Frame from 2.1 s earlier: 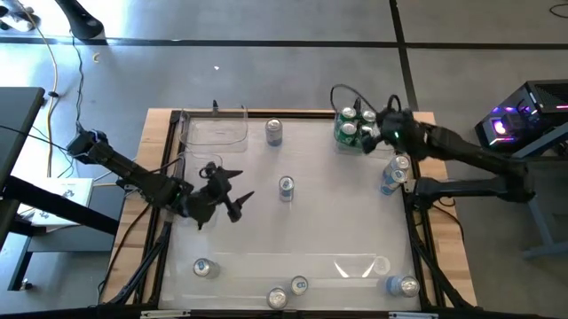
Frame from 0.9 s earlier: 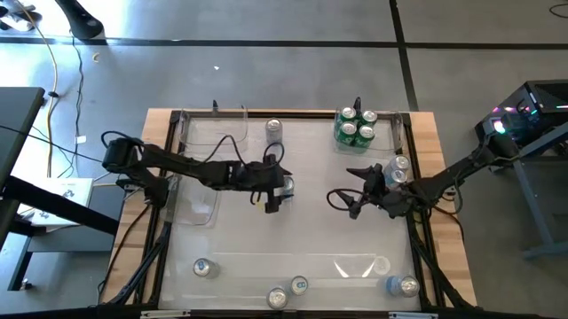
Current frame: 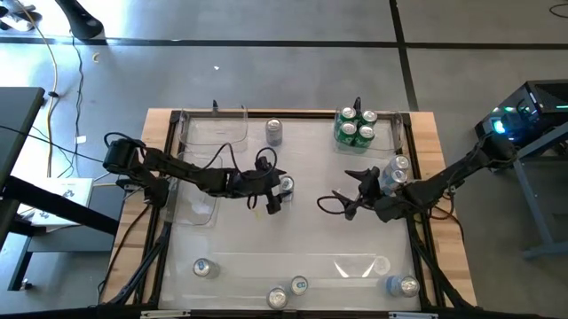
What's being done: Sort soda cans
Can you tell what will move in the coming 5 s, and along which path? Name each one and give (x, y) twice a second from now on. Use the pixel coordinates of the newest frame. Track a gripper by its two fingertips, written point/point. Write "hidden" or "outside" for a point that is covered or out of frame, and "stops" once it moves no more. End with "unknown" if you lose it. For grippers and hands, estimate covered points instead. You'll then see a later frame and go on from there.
slim blue and silver can: (286, 189) (283, 186) (243, 131) (238, 120) (239, 117) (241, 119) (241, 123) stops
robot's left gripper: (287, 173)/(292, 191) (287, 177)/(290, 190) (241, 118)/(251, 129) (228, 97)/(238, 105) (236, 106)/(245, 113) (239, 110)/(249, 117) (238, 110)/(249, 118) (238, 107)/(250, 116) (239, 110)/(249, 125) (252, 148)/(257, 168) (249, 161)/(255, 181)
robot's right gripper: (332, 190)/(344, 172) (332, 190)/(344, 172) (331, 190)/(344, 172) (332, 188)/(345, 171) (332, 188)/(345, 171) (332, 188)/(345, 171) (332, 187)/(345, 170) (331, 186)/(345, 168) (345, 191)/(360, 174) (336, 254)/(339, 229) (316, 282)/(307, 255)

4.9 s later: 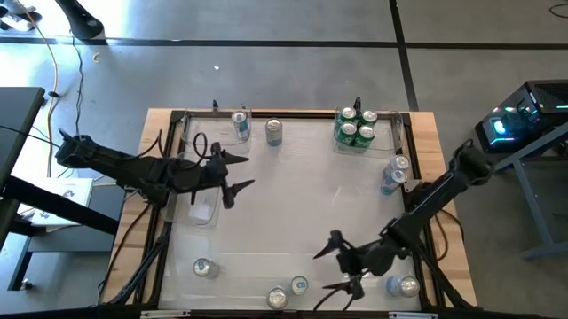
slim blue and silver can: (298, 285) (298, 285) (298, 285) (298, 285) (296, 284) (296, 284) (289, 265) (283, 246) (278, 224) (277, 199) (275, 174)
robot's left gripper: (249, 159)/(255, 179) (248, 160)/(254, 179) (248, 160)/(254, 179) (248, 159)/(254, 179) (248, 159)/(254, 179) (248, 160)/(254, 179) (248, 160)/(254, 179) (244, 160)/(252, 179) (236, 162)/(243, 181) (230, 162)/(239, 179) (229, 148)/(240, 163)
robot's right gripper: (322, 286)/(313, 258) (309, 287)/(297, 261) (307, 291)/(293, 267) (303, 292)/(290, 268) (299, 293)/(287, 268) (300, 292)/(288, 270) (296, 287)/(288, 270) (291, 275)/(286, 259) (269, 194)/(271, 179) (269, 171)/(273, 159) (273, 176)/(276, 164)

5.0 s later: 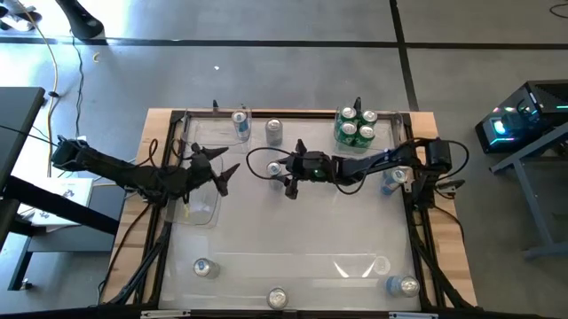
robot's left gripper: (229, 148)/(240, 163) (230, 149)/(241, 164) (235, 155)/(244, 172) (261, 167)/(267, 186) (267, 171)/(274, 188) (262, 169)/(269, 186) (255, 169)/(263, 186) (260, 167)/(269, 182) (250, 163)/(259, 178) (259, 167)/(267, 184) (267, 163)/(277, 178)
robot's right gripper: (273, 176)/(276, 164) (274, 185)/(275, 171) (279, 188)/(280, 172) (287, 177)/(290, 162) (277, 173)/(279, 165) (280, 183)/(282, 176) (284, 171)/(287, 164) (275, 173)/(277, 167) (281, 185)/(283, 178) (307, 182)/(310, 175) (346, 172)/(351, 166)

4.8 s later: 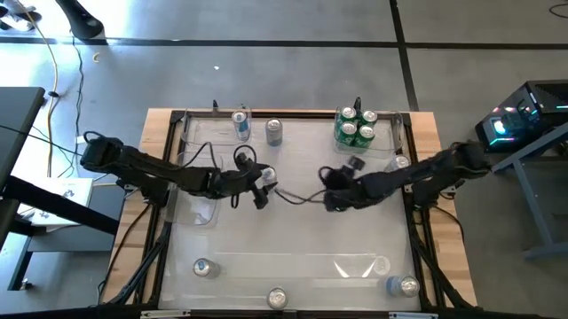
slim blue and silver can: (269, 180) (269, 180) (269, 179) (266, 174) (243, 146) (236, 128) (240, 132) stops
robot's left gripper: (269, 167)/(278, 182) (266, 162)/(277, 177) (267, 166)/(278, 180) (270, 169)/(277, 180) (241, 130)/(248, 143) (236, 113)/(242, 126) (243, 121)/(247, 133) (241, 120)/(248, 134) (237, 111)/(245, 126) (236, 132)/(243, 149) (257, 206)/(252, 225)
robot's right gripper: (331, 176)/(335, 170) (348, 173)/(353, 167) (347, 174)/(353, 168) (347, 175)/(353, 168) (347, 174)/(352, 168) (345, 174)/(351, 168) (345, 176)/(351, 170) (345, 176)/(351, 170) (345, 176)/(351, 170) (345, 175)/(351, 169) (357, 166)/(363, 159)

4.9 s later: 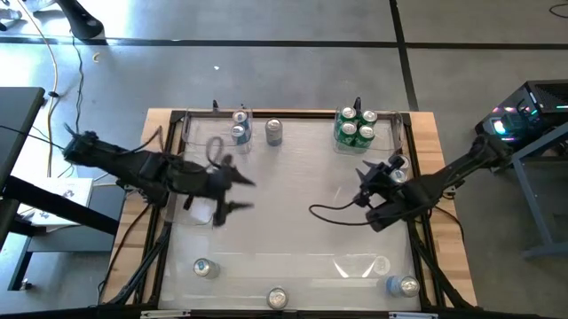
robot's left gripper: (257, 188)/(255, 207) (224, 233)/(222, 252) (195, 249)/(198, 268) (186, 263)/(194, 280) (184, 266)/(193, 287) (194, 256)/(202, 277) (200, 254)/(211, 273) (201, 256)/(208, 271) (207, 253)/(212, 268) (246, 201)/(246, 217) (225, 117)/(230, 131)

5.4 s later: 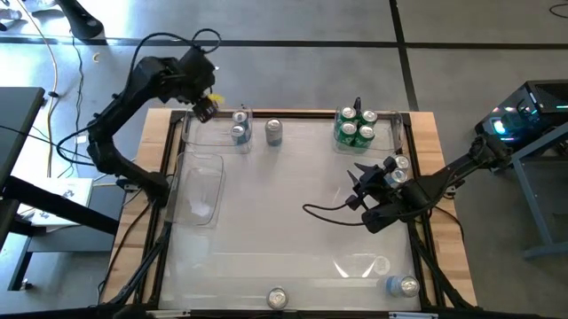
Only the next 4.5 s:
slim blue and silver can: (206, 110) (219, 118) (226, 121) stops
robot's left gripper: (196, 91)/(205, 103) (214, 105)/(220, 116) (224, 110)/(229, 121) (225, 111)/(231, 124) (226, 99)/(232, 113) (246, 102)/(251, 119) (260, 144)/(264, 164) stops
robot's right gripper: (347, 170)/(354, 164) (346, 172)/(352, 165) (345, 173)/(351, 167) (345, 173)/(351, 167) (345, 173)/(351, 167) (365, 174)/(374, 162) (381, 174)/(396, 163) (392, 183)/(407, 174) (388, 186)/(402, 176) (369, 186)/(379, 180)

